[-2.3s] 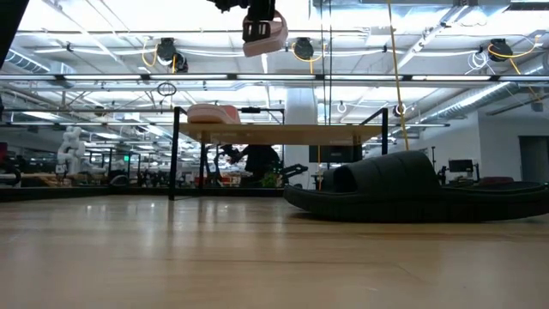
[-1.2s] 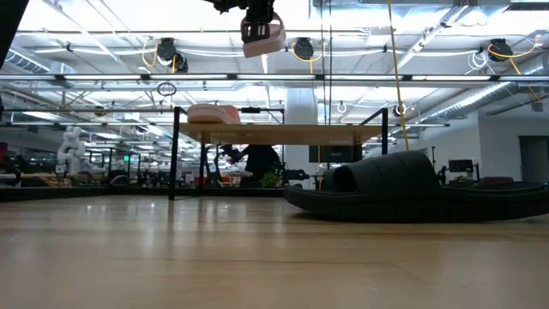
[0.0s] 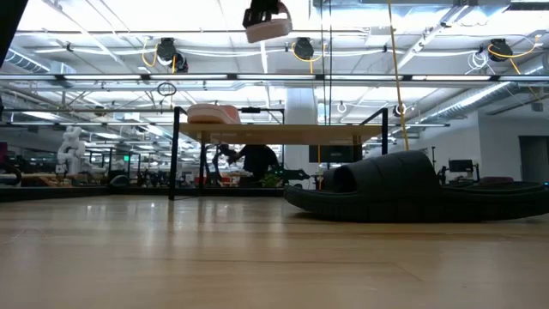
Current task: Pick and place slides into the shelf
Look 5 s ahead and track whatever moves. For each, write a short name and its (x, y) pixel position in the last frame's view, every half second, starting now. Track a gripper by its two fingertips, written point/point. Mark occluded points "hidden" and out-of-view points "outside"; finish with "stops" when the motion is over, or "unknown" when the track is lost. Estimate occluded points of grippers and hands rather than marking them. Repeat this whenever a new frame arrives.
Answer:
pink slide sandal: (268, 23) (273, 21) (277, 16) (270, 0) (259, 7) (267, 40) (267, 75) (266, 88) (266, 102) (264, 110) (261, 111)
robot's left gripper: (277, 8)/(278, 2) (290, 1)/outside (285, 6)/(286, 0) outside outside (280, 36)/(281, 32) (277, 72)/(279, 69) (275, 87)/(277, 84) (269, 92)/(271, 89) (269, 97)/(270, 94) (264, 99)/(266, 96)

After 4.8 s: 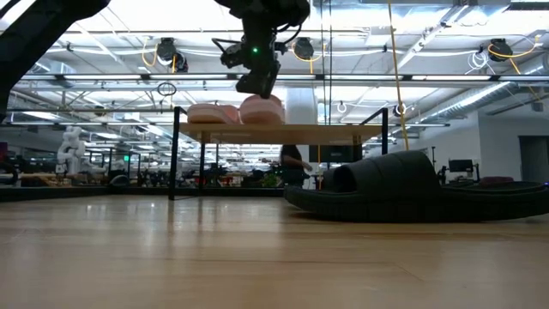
robot's left gripper: (266, 98)/(268, 94) (265, 101)/(267, 98) (267, 107)/(268, 104) (264, 107)/(266, 104) (267, 106)/(269, 103) (273, 102)/(274, 98) (268, 19)/(271, 15) outside outside stops
robot's right gripper: outside outside outside outside outside outside outside outside outside/(379, 3) (380, 97)/(381, 99) (379, 114)/(380, 117)

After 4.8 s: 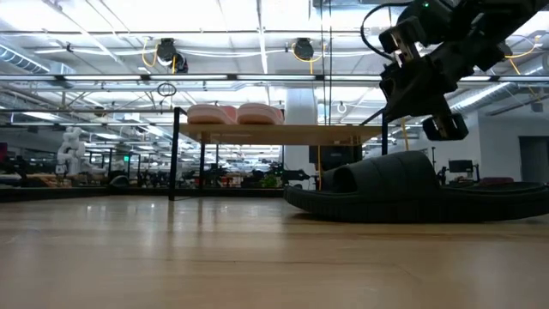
robot's right gripper: (384, 110)/(386, 113) (378, 115)/(379, 118) (349, 44)/(348, 47) (338, 31)/(337, 35) (329, 3)/(328, 6) (347, 51)/(347, 54) (365, 99)/(366, 102) (386, 81)/(382, 89) (386, 119)/(368, 111) (395, 144)/(375, 133) (372, 170)/(353, 155)

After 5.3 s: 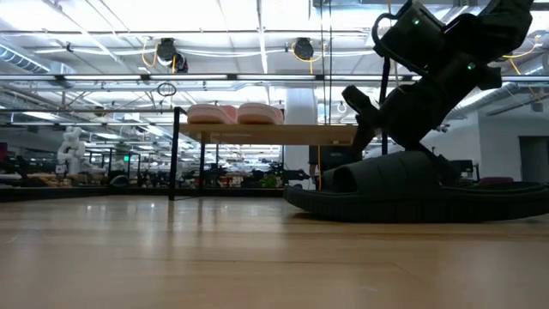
black slide sandal: (377, 191) (372, 173) (347, 84) (345, 73) (342, 62) (339, 83) (347, 109) (351, 113) stops
robot's right gripper: (361, 181)/(346, 167) (349, 140)/(349, 139) (329, 64)/(329, 64) (342, 27)/(342, 27) (344, 54)/(344, 54) (343, 77)/(343, 77) (350, 102)/(350, 102) (352, 106)/(352, 106) (354, 109)/(354, 109) (355, 109)/(355, 108) (353, 112)/(354, 104)

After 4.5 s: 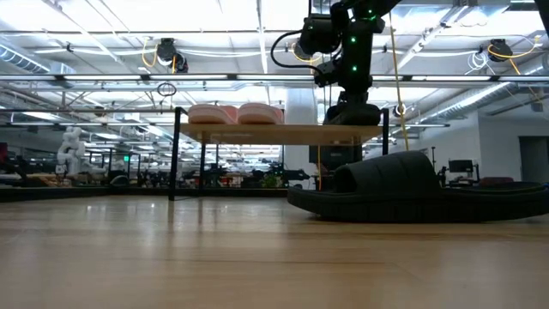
black slide sandal: (417, 191) (417, 191) (417, 191) (417, 191) (417, 191) (417, 191) (417, 191) (417, 191) (413, 191) (399, 191) (397, 191)
robot's right gripper: (355, 109)/(355, 108) (353, 112)/(354, 104) (353, 103)/(353, 94) (358, 88)/(358, 79) (371, 6)/(360, 10) (384, 63)/(358, 55) (437, 135)/(403, 122) (423, 157)/(394, 140) (398, 159)/(380, 146) (368, 143)/(367, 142) (358, 131)/(355, 128)

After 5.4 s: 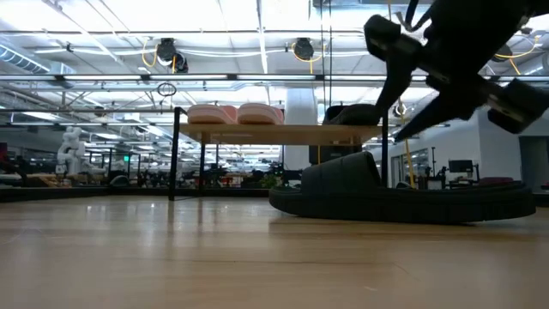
black slide sandal: (397, 191) (397, 191) (386, 165) (336, 41) (297, 65) (298, 92) (298, 100) (304, 103) (309, 106) (315, 111) (314, 111)
robot's right gripper: (397, 136)/(375, 121) (368, 167)/(348, 150) (342, 136)/(342, 135) (321, 35)/(321, 35) (304, 59)/(304, 59) (306, 85)/(306, 85) (307, 94)/(307, 94) (314, 99)/(314, 99) (320, 105)/(320, 105) (322, 106)/(322, 106) (317, 102)/(317, 102)

